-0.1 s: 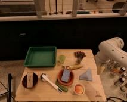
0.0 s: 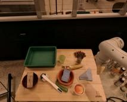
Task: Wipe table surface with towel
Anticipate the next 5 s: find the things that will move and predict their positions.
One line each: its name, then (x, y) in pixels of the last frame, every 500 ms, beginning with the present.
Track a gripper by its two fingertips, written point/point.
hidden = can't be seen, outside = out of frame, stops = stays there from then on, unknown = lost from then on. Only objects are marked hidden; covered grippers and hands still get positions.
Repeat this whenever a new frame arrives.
robot's right gripper: (99, 74)/(95, 60) (99, 74)/(95, 60) (97, 77)/(92, 63) (96, 78)/(90, 64) (95, 80)/(89, 67) (94, 81)/(89, 68) (93, 82)/(87, 69) (92, 83)/(87, 70) (92, 83)/(87, 71) (93, 84)/(87, 72) (93, 84)/(87, 72)

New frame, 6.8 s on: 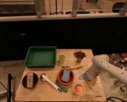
robot's right gripper: (93, 86)/(86, 73) (93, 86)/(86, 74) (93, 86)/(86, 74) (93, 84)/(87, 72) (91, 81)/(88, 74) (89, 77)/(89, 77) (90, 78)/(89, 77) (90, 77)/(90, 76) stops

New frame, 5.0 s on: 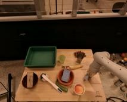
gray towel: (87, 77) (85, 80) (89, 81) (87, 79) (82, 79) (85, 79) (91, 80) (87, 77) (87, 79) (87, 82) (89, 79)
robot's right gripper: (90, 76)/(90, 76) (86, 79)/(86, 79) (92, 80)/(91, 79) (92, 77)/(91, 76) (84, 78)/(83, 77) (86, 80)/(86, 79) (95, 80)/(94, 79) (90, 74)/(90, 74) (86, 77)/(86, 77) (91, 81)/(90, 81) (93, 78)/(93, 78)

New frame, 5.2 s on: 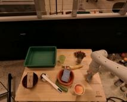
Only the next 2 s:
gray towel: (89, 78) (84, 77) (85, 81) (86, 79) (87, 78)
robot's right gripper: (92, 76)/(91, 75) (86, 76)/(86, 75) (87, 80)/(86, 79) (88, 79)/(87, 78) (89, 76)/(88, 75)

